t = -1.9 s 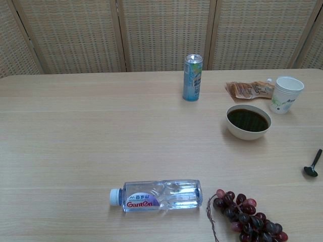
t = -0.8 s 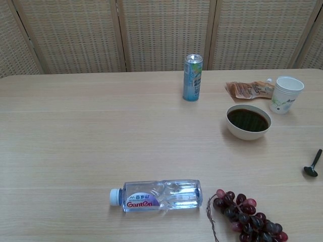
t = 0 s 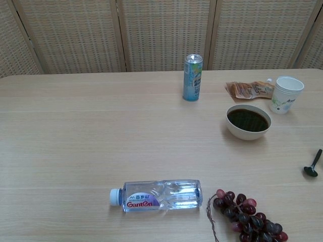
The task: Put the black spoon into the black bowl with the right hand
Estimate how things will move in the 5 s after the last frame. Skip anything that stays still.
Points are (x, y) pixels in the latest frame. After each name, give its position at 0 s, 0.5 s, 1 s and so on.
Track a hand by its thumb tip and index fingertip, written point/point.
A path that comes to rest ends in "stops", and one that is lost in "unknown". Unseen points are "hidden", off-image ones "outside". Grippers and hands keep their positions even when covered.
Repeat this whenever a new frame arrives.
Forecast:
black plastic spoon: (313, 165) (313, 165) (313, 165) (300, 160) (284, 164) (281, 165) (285, 168) (294, 165) (298, 165) stops
five-fingered robot hand: outside outside (322, 169)/(321, 157) (321, 165)/(302, 156) (310, 168)/(284, 160) (317, 181)/(289, 172) (322, 188)/(297, 180) (322, 184)/(304, 176) (322, 168)/(313, 157) (322, 167)/(305, 156) (322, 180)/(310, 172)

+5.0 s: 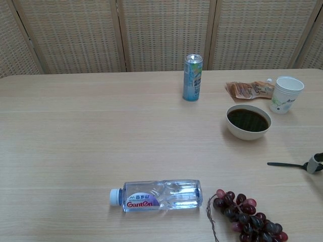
black plastic spoon: (298, 166) (300, 165) (292, 156) (289, 152) stops
five-fingered robot hand: (322, 180)/(310, 172) (322, 184)/(317, 175) (322, 178)/(315, 166) (322, 168)/(310, 154) (312, 160)/(296, 145) (290, 160)/(277, 148) (279, 161)/(268, 152) (276, 164)/(266, 157) (278, 165)/(270, 159) (281, 167)/(274, 162) (280, 167)/(275, 163)

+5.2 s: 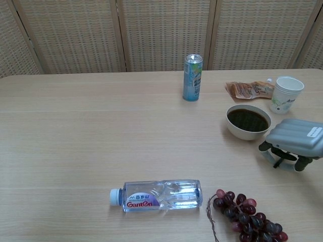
black plastic spoon: (287, 152) (282, 152) (286, 155) (289, 145) (280, 126) (263, 115) (245, 116) (247, 120) (248, 115) (245, 120) (243, 118)
five-fingered robot hand: (279, 166)/(275, 163) (280, 166)/(276, 164) (283, 168)/(279, 167) (281, 157)/(278, 155) (270, 136)/(267, 133) (252, 122)/(249, 119) (235, 116)/(233, 112) (237, 118)/(235, 115) (239, 114)/(237, 111) (235, 119)/(233, 116) (234, 116)/(232, 113)

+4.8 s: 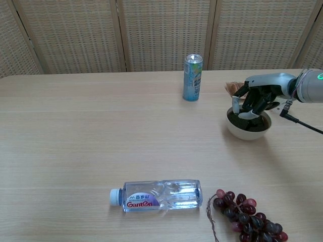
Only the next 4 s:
black plastic spoon: (247, 117) (237, 118) (248, 118) (241, 120) (247, 120) (247, 127) stops
five-fingered robot hand: (238, 116)/(236, 113) (227, 116)/(225, 114) (240, 117)/(238, 114) (231, 119)/(229, 117) (237, 118)/(235, 115) (243, 126)/(233, 114) (249, 109)/(239, 92) (295, 98)/(286, 73) outside

